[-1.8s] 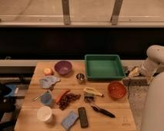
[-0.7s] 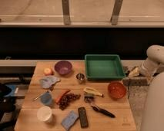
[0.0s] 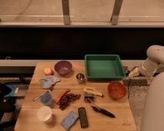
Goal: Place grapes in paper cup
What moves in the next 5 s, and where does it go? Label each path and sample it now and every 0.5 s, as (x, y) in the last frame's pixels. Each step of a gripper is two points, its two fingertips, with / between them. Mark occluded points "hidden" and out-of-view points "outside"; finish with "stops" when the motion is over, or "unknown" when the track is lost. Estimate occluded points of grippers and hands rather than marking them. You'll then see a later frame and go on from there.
robot's right gripper: (131, 76)/(150, 83) (131, 76)/(149, 83) (119, 78)/(136, 81) (102, 82)/(120, 80) (87, 88)/(104, 82) (87, 88)/(104, 82) (78, 89)/(94, 82) (71, 90)/(87, 83) (66, 94)/(82, 87) (63, 100)/(78, 92) (61, 102)/(75, 94)

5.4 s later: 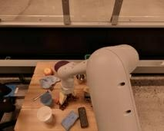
bunch of dark red grapes: (68, 101) (67, 100) (68, 98) (70, 96) (71, 94) (73, 90) (72, 88) (66, 91) (62, 93) (60, 93) (59, 93)
long red chili pepper: (61, 96) (60, 95) (58, 94) (60, 94) stops
robot's right gripper: (63, 102)/(73, 96) (69, 99)/(71, 98) (72, 96)/(73, 95) (72, 95)/(73, 94) (72, 92)/(73, 92) (75, 87)/(76, 87) (74, 85)/(75, 84) (69, 88)/(70, 87) (64, 90)/(65, 89) (63, 90)/(64, 89) (63, 90)/(63, 89)

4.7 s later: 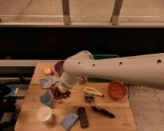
bunch of dark red grapes: (60, 93) (58, 93) (57, 94) (53, 97) (50, 101) (47, 106) (47, 109) (48, 110) (47, 110) (46, 111) (46, 112)
robot's right gripper: (63, 90)/(64, 89) (61, 89)/(62, 88) (59, 90)/(60, 89) (56, 92)/(57, 91) (53, 96)/(53, 95) (50, 103)/(51, 101) (49, 105)/(50, 103) (50, 105)/(51, 104) (50, 105)/(50, 104) (49, 106)/(49, 105) (46, 110)/(48, 105)

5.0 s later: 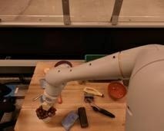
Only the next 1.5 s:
robot's right gripper: (46, 110)/(48, 105) (43, 116)/(50, 101) (41, 114)/(49, 98) (42, 104)/(51, 88)

